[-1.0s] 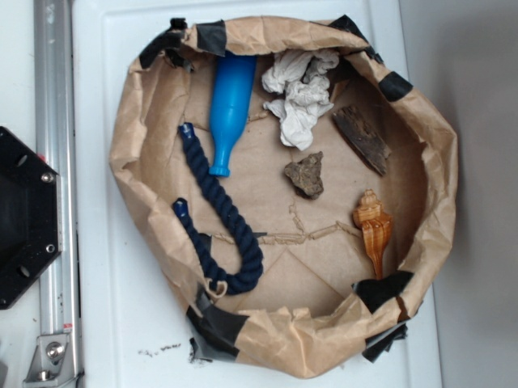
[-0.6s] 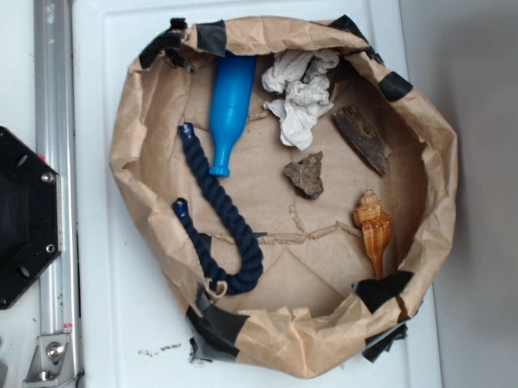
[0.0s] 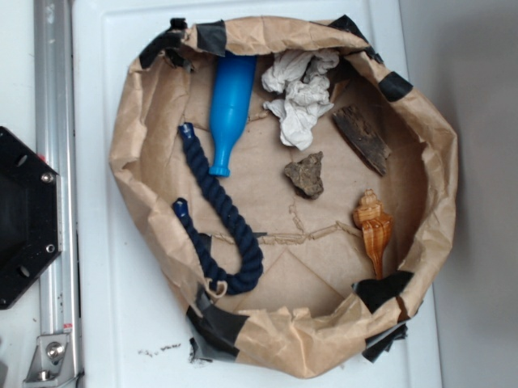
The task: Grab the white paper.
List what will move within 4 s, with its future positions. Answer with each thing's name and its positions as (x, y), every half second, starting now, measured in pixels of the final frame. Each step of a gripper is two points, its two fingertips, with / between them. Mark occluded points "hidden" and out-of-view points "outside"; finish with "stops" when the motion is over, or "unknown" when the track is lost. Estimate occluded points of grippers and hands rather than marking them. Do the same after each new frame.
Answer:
crumpled white paper: (299, 95) (299, 95) (299, 95) hidden hidden hidden (291, 101) (313, 159) (332, 210)
black robot gripper: outside (204, 155)/(227, 81) (231, 198)/(243, 101) (261, 146)/(291, 81) (279, 112)/(321, 70) (285, 101)/(308, 83) (282, 99)/(301, 87) (300, 163)/(319, 147) (318, 221)/(337, 200)

